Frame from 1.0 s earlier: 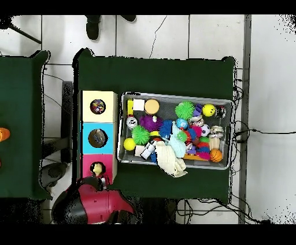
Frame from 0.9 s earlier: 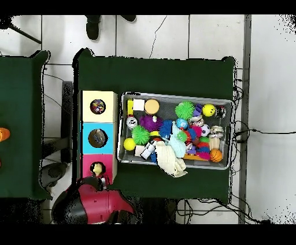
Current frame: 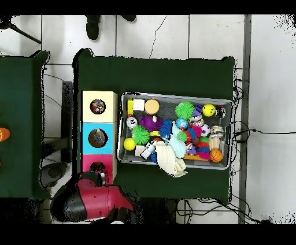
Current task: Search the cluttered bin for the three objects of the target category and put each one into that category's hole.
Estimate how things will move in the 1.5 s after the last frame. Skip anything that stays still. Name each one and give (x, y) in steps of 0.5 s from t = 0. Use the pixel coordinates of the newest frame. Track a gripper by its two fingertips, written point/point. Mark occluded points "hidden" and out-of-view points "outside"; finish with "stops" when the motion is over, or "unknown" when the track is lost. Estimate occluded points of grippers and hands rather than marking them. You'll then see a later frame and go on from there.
gripper: (96, 168)/(104, 167) (101, 167)/(110, 166) (115, 161)/(126, 161) (133, 157)/(143, 157)

